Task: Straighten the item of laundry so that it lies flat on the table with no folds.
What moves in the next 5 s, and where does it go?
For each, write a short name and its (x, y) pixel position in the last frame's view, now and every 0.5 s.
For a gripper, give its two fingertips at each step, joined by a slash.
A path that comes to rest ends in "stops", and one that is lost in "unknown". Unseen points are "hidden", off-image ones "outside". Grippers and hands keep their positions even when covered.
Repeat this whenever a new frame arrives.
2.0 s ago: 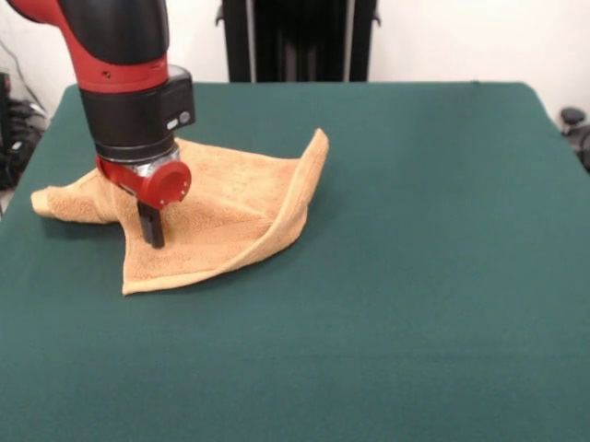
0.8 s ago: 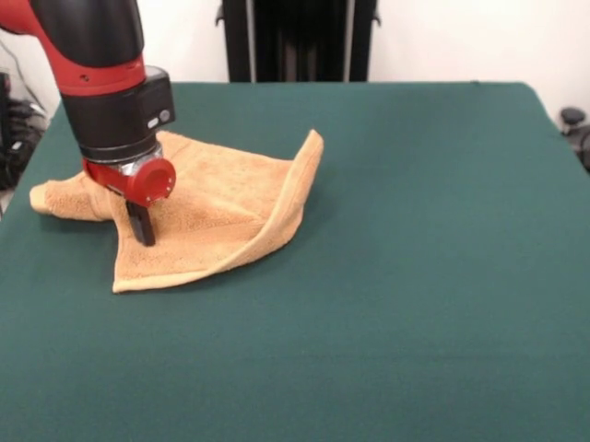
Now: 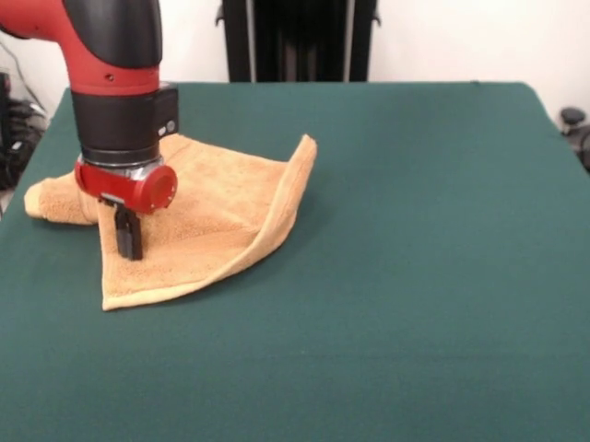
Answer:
orange towel: (177, 215) (164, 225) (143, 239) (139, 242) stops
gripper: (127, 255)/(127, 255) (107, 272)/(107, 272) (57, 295)/(57, 295) outside outside outside (55, 307)/(55, 307) (64, 300)/(64, 300) (88, 282)/(88, 282) (128, 285)/(111, 273) (141, 287)/(122, 276)

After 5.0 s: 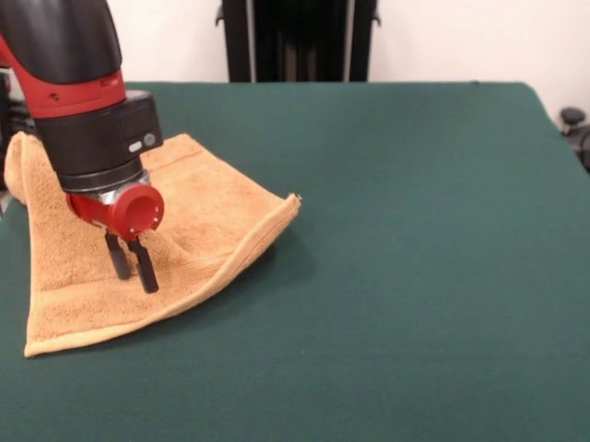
orange towel: (137, 239) (137, 239) (135, 243) (132, 250) (132, 257) (133, 262) stops
gripper: (142, 287)/(124, 276) (115, 297)/(98, 286) (103, 304)/(88, 295) (95, 316)/(81, 311) (94, 326)/(79, 322) (106, 336)/(89, 332) (124, 342)/(105, 338) (142, 345)/(121, 341) (147, 349)/(126, 345) (157, 351)/(134, 348) (183, 340)/(155, 336)

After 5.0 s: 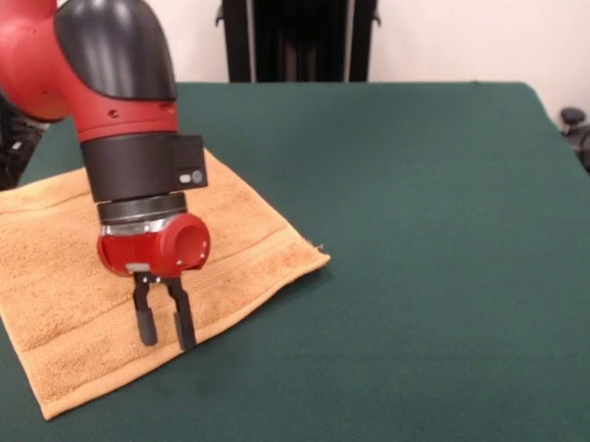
orange towel: (134, 263) (134, 263) (134, 263) (134, 263) (134, 263) (134, 263) (134, 264) (134, 265) (134, 266) (137, 272) (143, 283)
gripper: (178, 346)/(151, 342) (181, 303)/(151, 296) (136, 250)/(111, 240) (160, 224)/(139, 214) (244, 220)/(217, 211) (262, 237)/(236, 226) (246, 254)/(223, 242) (226, 258)/(225, 257) (225, 259)/(225, 259) (224, 267)/(224, 267) (227, 283)/(227, 283)

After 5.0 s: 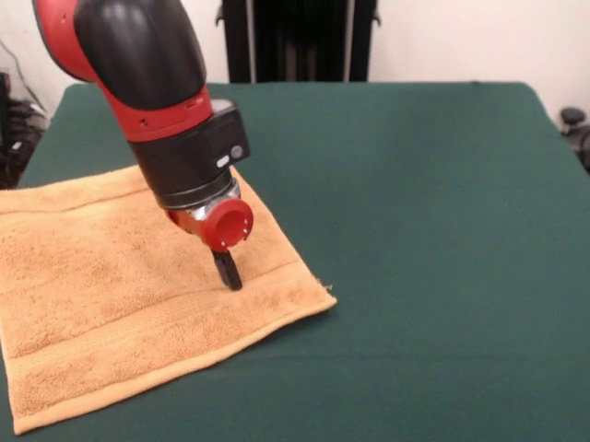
orange towel: (143, 283) (154, 296) (157, 296) stops
gripper: (227, 283)/(227, 283) (239, 308)/(239, 308) (251, 321)/(251, 321) (297, 330)/(297, 330) (330, 332)/(330, 332) (365, 325)/(365, 325) (343, 291)/(343, 291) (252, 229)/(252, 229) (116, 208)/(116, 208) (4, 213)/(4, 213) (3, 216)/(3, 216)

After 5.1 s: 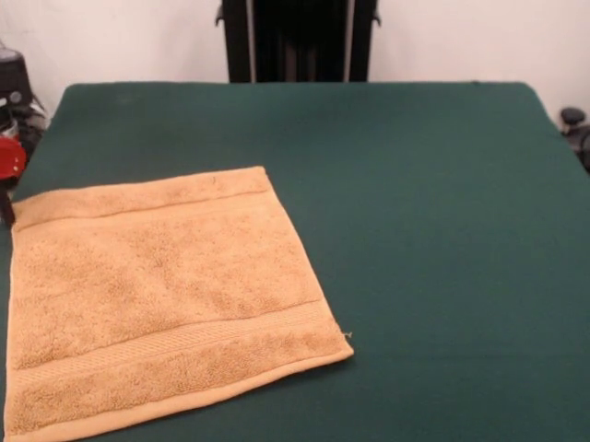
gripper: (6, 217)/(6, 217) (39, 229)/(39, 229) (56, 232)/(56, 232) (23, 235)/(23, 235) (9, 228)/(9, 228) (4, 221)/(4, 221) outside (14, 192)/(14, 192) (67, 207)/(67, 207) (84, 225)/(84, 225) (79, 252)/(79, 252)

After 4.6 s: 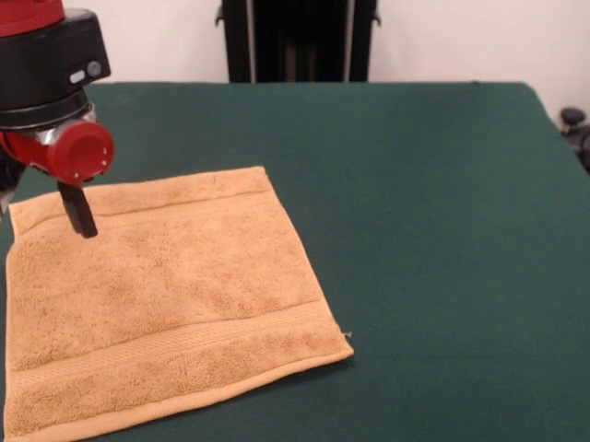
gripper: (83, 230)/(83, 230) (77, 258)/(77, 258) (105, 274)/(105, 274) (152, 276)/(152, 276) (182, 275)/(182, 275) (197, 274)/(197, 274) (207, 274)/(207, 274) stops

